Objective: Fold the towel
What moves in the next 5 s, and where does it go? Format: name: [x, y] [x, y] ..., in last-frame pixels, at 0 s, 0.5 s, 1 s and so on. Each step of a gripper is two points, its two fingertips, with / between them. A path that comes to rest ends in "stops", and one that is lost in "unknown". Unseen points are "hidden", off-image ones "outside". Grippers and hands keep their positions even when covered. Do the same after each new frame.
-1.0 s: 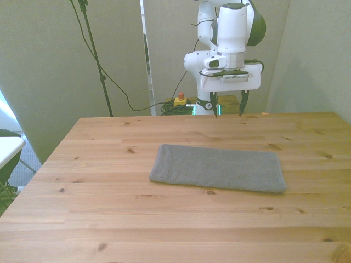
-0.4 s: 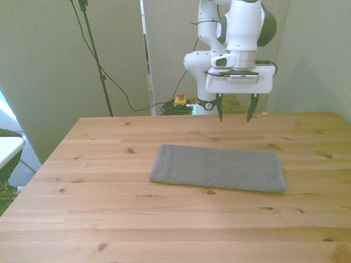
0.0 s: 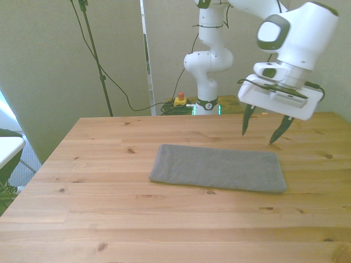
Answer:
gray towel: [218, 168] [218, 168] [218, 168] [218, 168] [218, 168] [217, 167] [217, 166] [214, 163] [201, 155] [188, 152] [175, 152]
gripper: [245, 133]/[270, 141] [265, 142]/[285, 156] [270, 157]/[290, 171] [257, 156]/[275, 171] [257, 156]/[275, 171] [259, 160]/[269, 168] [262, 160]/[265, 163] [261, 145]/[261, 145] [228, 121]/[228, 121] [191, 120]/[191, 120] [173, 120]/[173, 120]

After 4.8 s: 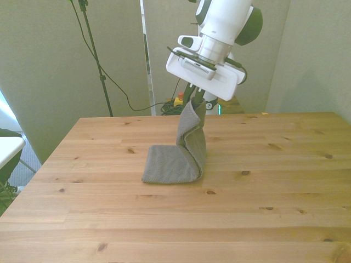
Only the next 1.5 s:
gray towel: [180, 151] [168, 153] [165, 156] [162, 158]
gripper: [184, 115]/[184, 115] [160, 125]/[160, 125] [157, 130]/[160, 132] [162, 126]/[173, 130]

